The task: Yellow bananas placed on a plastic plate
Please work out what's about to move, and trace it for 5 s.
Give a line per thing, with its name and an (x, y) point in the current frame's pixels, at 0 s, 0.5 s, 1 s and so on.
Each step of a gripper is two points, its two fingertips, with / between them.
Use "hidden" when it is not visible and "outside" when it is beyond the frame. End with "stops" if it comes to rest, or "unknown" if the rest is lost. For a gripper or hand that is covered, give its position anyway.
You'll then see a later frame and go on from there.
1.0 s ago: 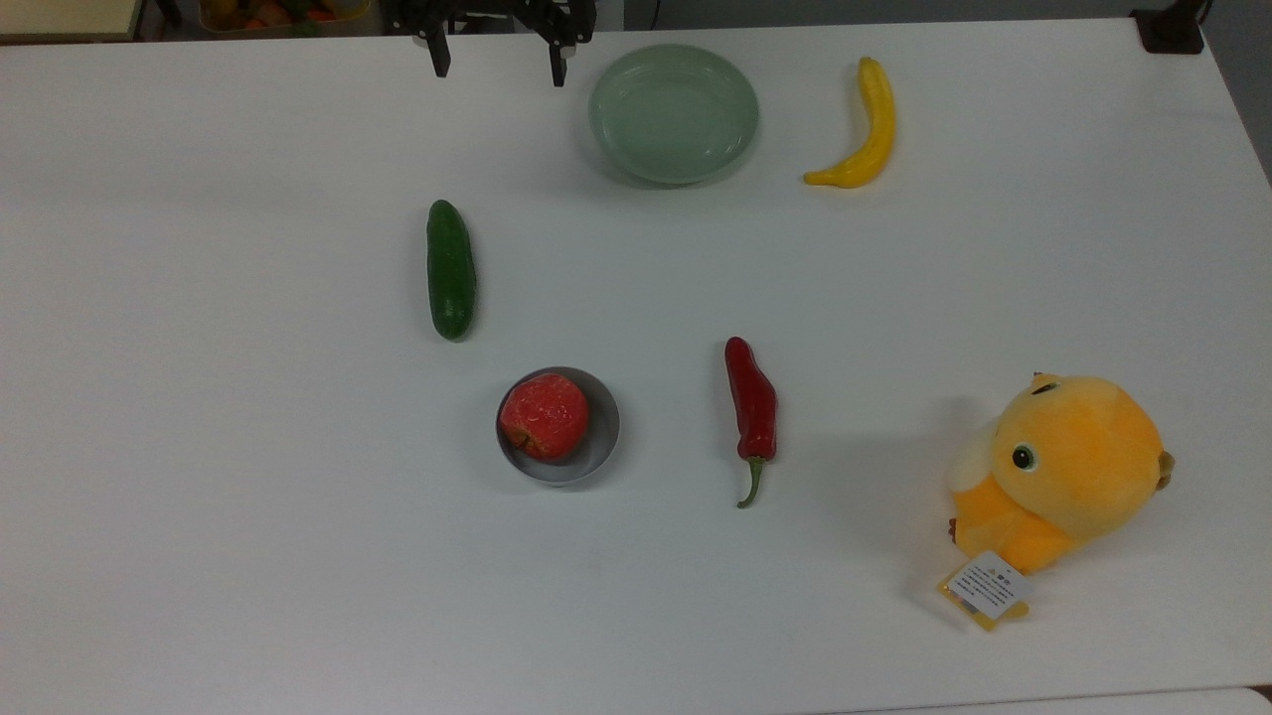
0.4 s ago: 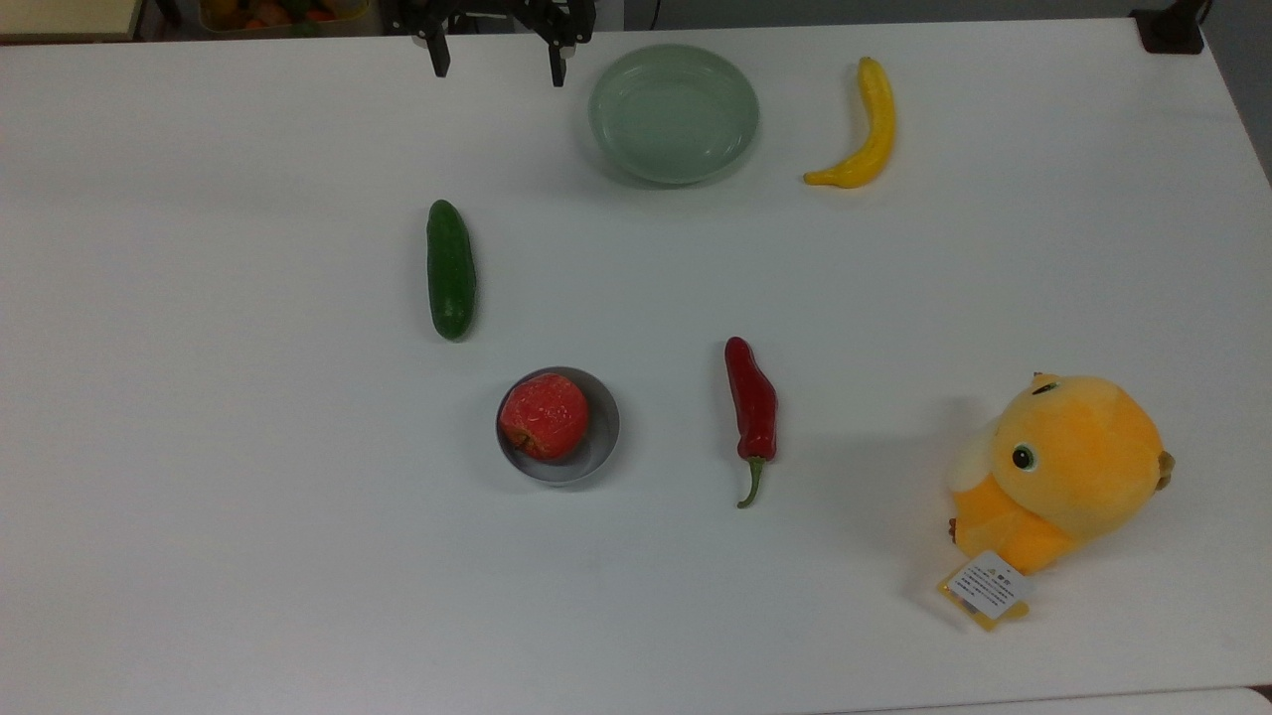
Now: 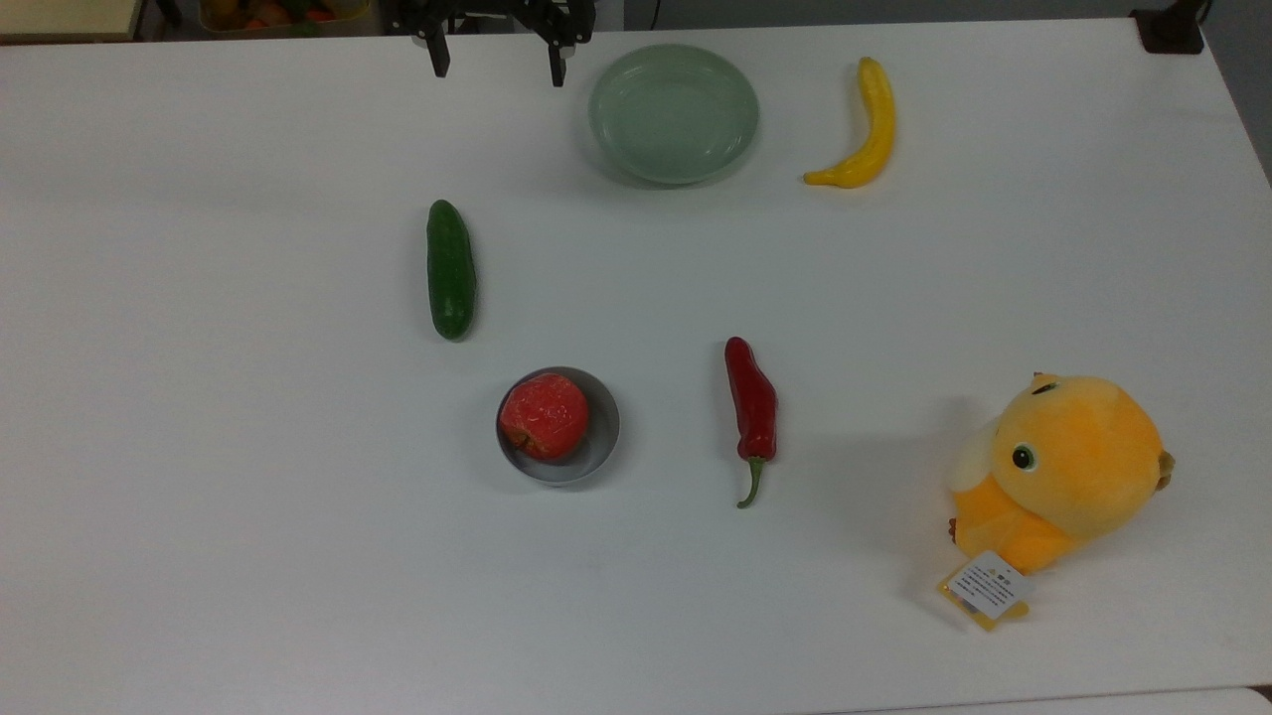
gripper: (450, 77)/(555, 87) (458, 82)/(563, 90) (561, 84)/(664, 85) (707, 45)/(804, 34) (789, 44)/(880, 31) (845, 80)/(929, 82) (840, 113)/(919, 118) (841, 143)/(916, 148) (851, 150)/(902, 152) (873, 162)/(897, 163) (848, 167)/(873, 169)

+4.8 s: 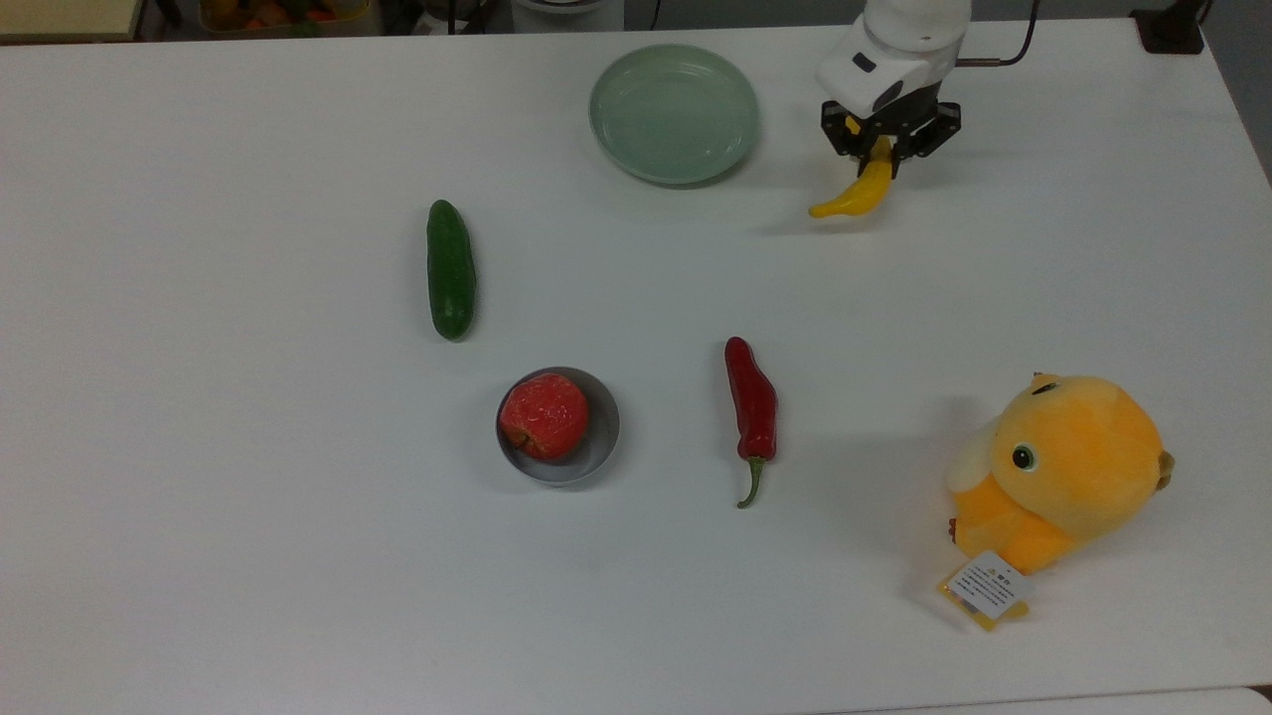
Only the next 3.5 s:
yellow banana: (871, 159) (808, 91) (736, 93) (718, 97) (710, 109) stops
gripper: (866, 175)/(891, 176) (800, 106)/(825, 109) (731, 103)/(756, 108) (713, 103)/(738, 108) (686, 97)/(750, 110) (662, 106)/(742, 120) (553, 88)/(647, 106) (494, 83)/(591, 106)

